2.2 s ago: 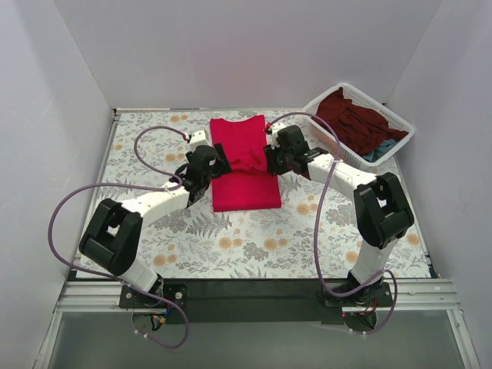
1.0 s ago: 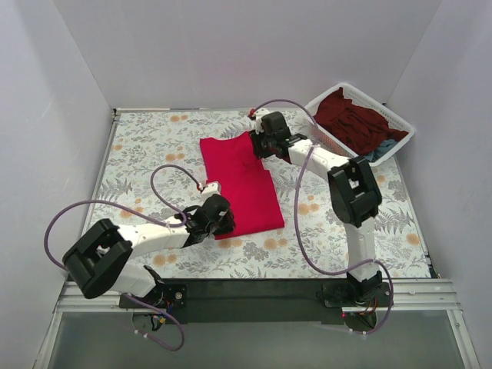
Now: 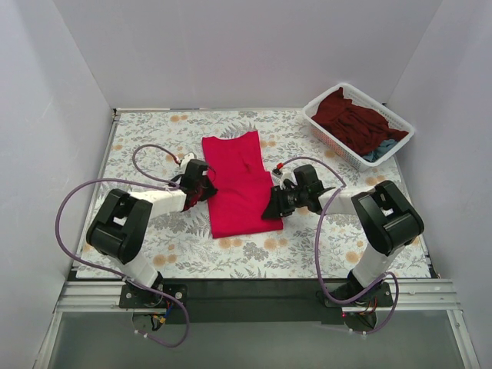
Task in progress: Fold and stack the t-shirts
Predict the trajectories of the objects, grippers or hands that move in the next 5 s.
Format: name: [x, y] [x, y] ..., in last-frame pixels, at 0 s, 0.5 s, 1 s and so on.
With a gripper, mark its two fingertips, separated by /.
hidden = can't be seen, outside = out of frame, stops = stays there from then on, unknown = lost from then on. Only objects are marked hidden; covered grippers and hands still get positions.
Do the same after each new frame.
robot's left gripper: [213, 190]/[215, 189] [218, 194]/[226, 191] [218, 233]/[219, 232] [215, 233]/[215, 233] [211, 232]/[213, 231] [208, 181]/[210, 178] [208, 179]/[210, 176] [193, 179]/[207, 169] [202, 229]/[224, 222] [199, 236]/[220, 229] [199, 239]/[219, 232]
robot's right gripper: [261, 217]/[265, 215] [244, 217]/[248, 214] [238, 231]/[241, 230] [253, 231]/[256, 231] [268, 230]/[271, 230] [254, 175]/[257, 175] [263, 171]/[266, 172] [271, 167]/[279, 167] [269, 220]/[282, 216] [272, 227]/[282, 224] [272, 227]/[272, 227]

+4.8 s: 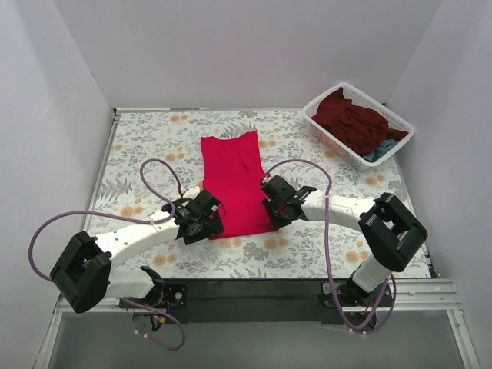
red t-shirt: [238, 188] [237, 188] [237, 188] [237, 191] [247, 219] [248, 218] [245, 209] [243, 205] stops
robot's left gripper: [199, 238]/[219, 231] [200, 240]/[218, 234] [206, 239]/[216, 236] [217, 244]/[218, 243] [226, 290]/[228, 291] [219, 235]/[220, 235] [209, 206]/[210, 205] [204, 192]/[206, 191] [203, 197]/[206, 195] [201, 186]/[220, 177] [214, 188]/[223, 183]
robot's right gripper: [272, 227]/[275, 226] [272, 227]/[272, 227] [272, 228]/[272, 228] [272, 234]/[272, 234] [296, 267]/[296, 267] [285, 216]/[285, 216] [277, 193]/[277, 193] [268, 178]/[268, 178] [265, 180]/[265, 180] [264, 172]/[272, 167] [249, 182]/[254, 179]

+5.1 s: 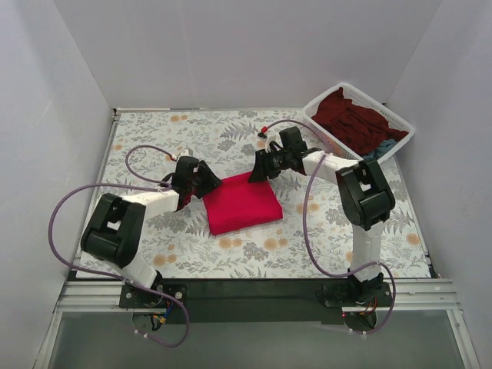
red t-shirt: [241, 202] [239, 194] [239, 194] [238, 194] [238, 194] [238, 194] [238, 194] [238, 195] [238, 195] [236, 193] [235, 191]
robot's left gripper: [212, 187]/[221, 182] [210, 178]/[220, 170] [223, 172]/[236, 164] [219, 217]/[221, 215] [207, 211]/[212, 206] [198, 214]/[204, 208] [206, 204]/[210, 201] [205, 215]/[205, 214] [206, 179]/[208, 177] [207, 175]/[209, 172] [195, 172]/[208, 160]
robot's right gripper: [248, 180]/[253, 178] [251, 174]/[255, 174] [249, 179]/[253, 177] [257, 209]/[260, 209] [246, 200]/[249, 199] [220, 216]/[223, 217] [226, 209]/[229, 209] [253, 212]/[255, 212] [247, 172]/[250, 172] [250, 165]/[253, 167] [261, 162]/[266, 163]

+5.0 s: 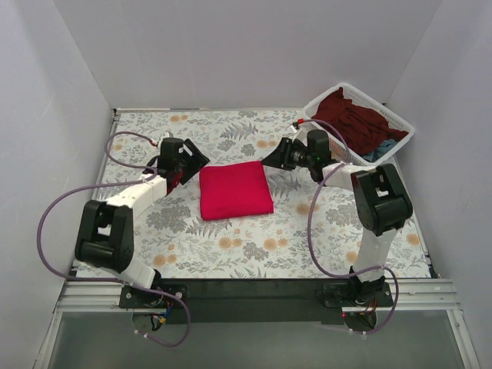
red t-shirt: [235, 191] [235, 191] [235, 191] [225, 190] [198, 183] [185, 179] [185, 179] [185, 179] [185, 178] [181, 175] [162, 162]
robot's left gripper: [195, 172]/[208, 160] [187, 205]/[208, 193] [192, 209]/[210, 199] [195, 199]/[196, 199] [137, 184]/[150, 177] [166, 173]/[185, 165] [190, 195]/[207, 188] [188, 211]/[199, 194] [186, 209]/[194, 193] [187, 195]/[188, 194] [172, 186]/[173, 184]
robot's right gripper: [261, 162]/[266, 163] [280, 189]/[294, 188] [290, 210]/[304, 207] [290, 213]/[305, 209] [291, 215]/[305, 211] [291, 216]/[306, 212] [292, 219]/[306, 215] stops

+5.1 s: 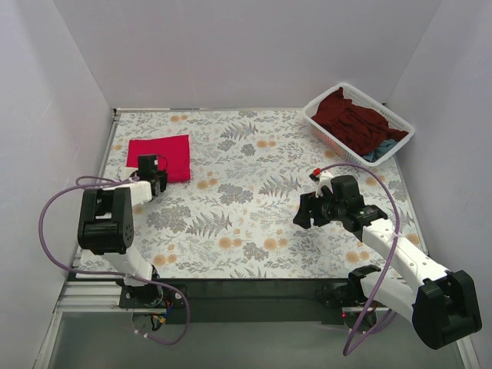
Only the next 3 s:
red t-shirt: [158, 160] [144, 139] [138, 129] stops
robot's left gripper: [164, 179]/[164, 177] [147, 155]/[148, 153] [140, 145]/[141, 143] [140, 169]/[148, 147] [155, 159]/[176, 145] [100, 193]/[125, 173] [106, 200]/[130, 178]
robot's right gripper: [294, 220]/[308, 215] [294, 221]/[308, 216] [293, 221]/[308, 217] [293, 212]/[308, 207] [316, 185]/[342, 181] [354, 184]/[386, 185] [358, 186]/[391, 187]

